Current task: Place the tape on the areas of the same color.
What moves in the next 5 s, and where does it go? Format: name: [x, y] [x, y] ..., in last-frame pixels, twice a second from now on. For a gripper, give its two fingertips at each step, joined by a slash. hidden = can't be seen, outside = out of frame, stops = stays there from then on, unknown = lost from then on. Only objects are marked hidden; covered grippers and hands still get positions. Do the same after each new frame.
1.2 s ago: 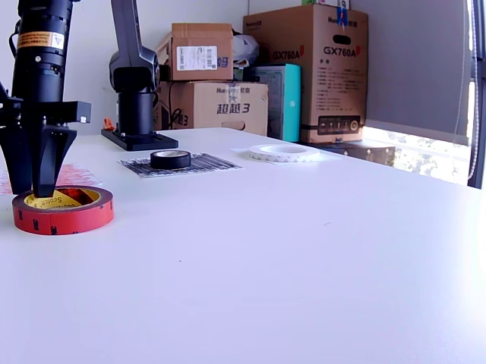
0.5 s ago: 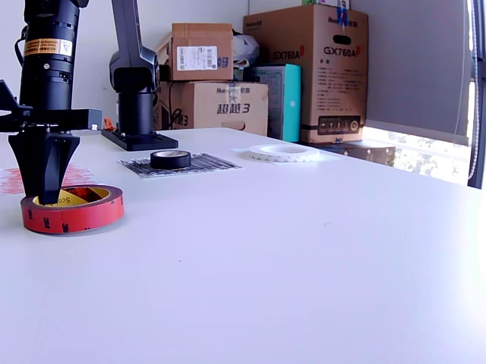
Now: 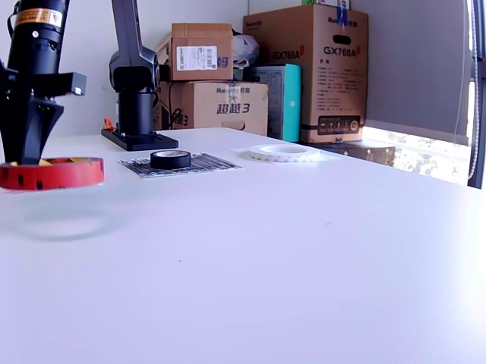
red tape roll: [50, 174] [44, 170] [37, 167] [34, 165] [45, 168] [46, 172] stops
black robot gripper: [14, 165]/[28, 167] [11, 163]/[23, 164] [8, 161]/[19, 162] [8, 160]/[17, 161] [16, 162]/[25, 163] [17, 167]/[26, 168] [8, 166]/[29, 168] outside outside outside outside

